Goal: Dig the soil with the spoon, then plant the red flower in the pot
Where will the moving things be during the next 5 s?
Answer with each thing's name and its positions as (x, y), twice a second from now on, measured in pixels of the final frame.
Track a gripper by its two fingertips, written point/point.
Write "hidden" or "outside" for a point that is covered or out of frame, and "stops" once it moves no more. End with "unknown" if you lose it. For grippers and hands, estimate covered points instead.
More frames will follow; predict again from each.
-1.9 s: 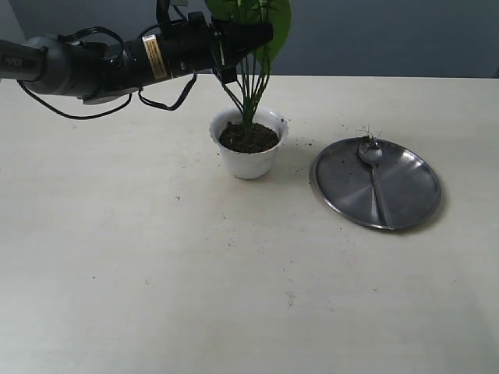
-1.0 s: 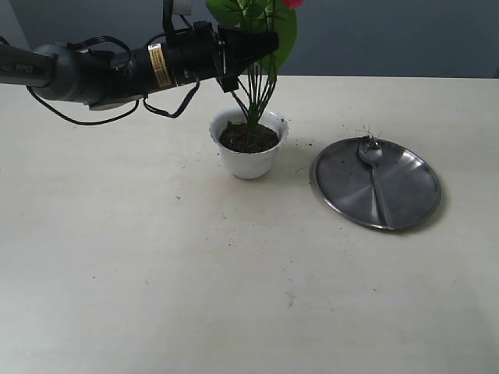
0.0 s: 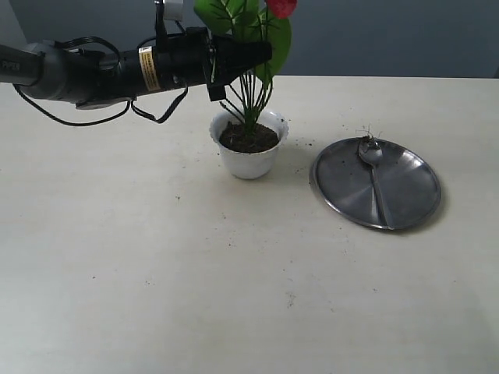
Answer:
red flower with green leaves: (249, 52) (236, 52) (237, 53) (239, 54) (236, 55) (233, 55) (225, 53) (224, 53) (222, 53) (246, 52) (249, 52)
black gripper: (271, 54)/(270, 47) (258, 55)/(257, 48) (260, 58)/(260, 51) (262, 60)/(261, 53) (260, 65)/(259, 58) (257, 67)/(257, 60) (248, 68)/(248, 61) (247, 69)/(247, 62) (245, 68)/(245, 61) (244, 87)/(242, 78) (243, 92)/(240, 81)

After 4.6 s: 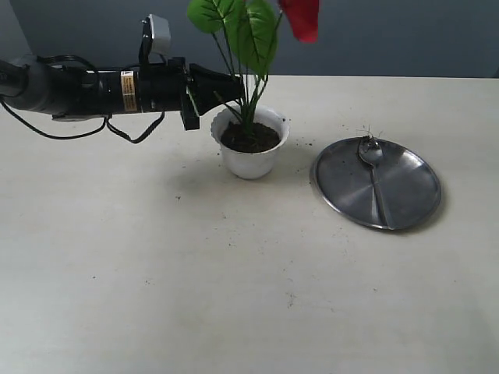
red flower with green leaves: (253, 52) (248, 52) (238, 50) (216, 51) (211, 52) (246, 48) (266, 50) (286, 56) (286, 54) (273, 52) (250, 52)
black gripper: (243, 92)/(241, 82) (243, 92)/(240, 81) (236, 87)/(232, 73) (216, 78)/(212, 65) (219, 80)/(215, 68) (250, 87)/(246, 76) (261, 83)/(259, 77) (271, 86)/(270, 80) (269, 86)/(267, 79) (258, 84)/(256, 77) (247, 83)/(246, 75)

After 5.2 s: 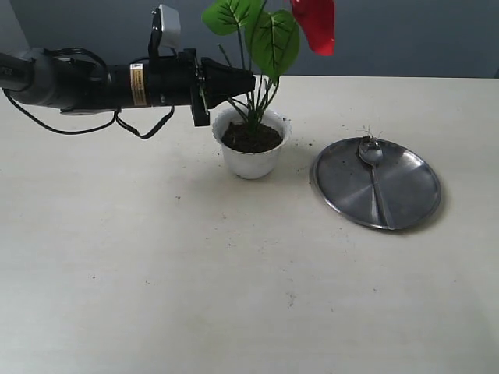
red flower with green leaves: (268, 52) (267, 52) (249, 51) (234, 51) (227, 51) (211, 51) (202, 51) (201, 51) (200, 52) (192, 54) (184, 55)
black gripper: (255, 84)/(253, 76) (254, 84)/(253, 76) (244, 92)/(242, 82) (236, 94)/(233, 83) (230, 88)/(226, 76) (219, 84)/(215, 71) (214, 87)/(209, 73) (214, 100)/(207, 78) (211, 106)/(206, 86) (206, 108)/(200, 90) (199, 110)/(194, 92)

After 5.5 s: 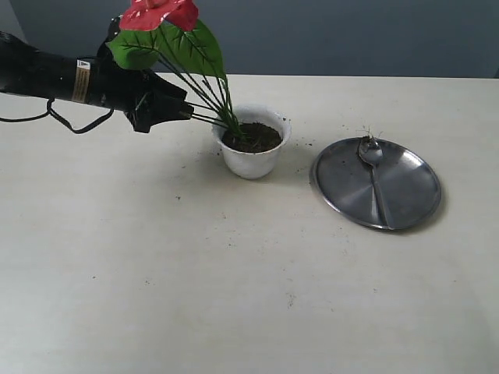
black gripper: (193, 111)/(187, 94) (191, 120)/(185, 103) (192, 122)/(186, 106) (194, 128)/(188, 111) (196, 132)/(189, 115) (196, 135)/(190, 119) (197, 139)/(190, 123) (186, 139)/(178, 125) (147, 129)/(136, 118) (107, 65)/(102, 56) (76, 13)/(75, 6)

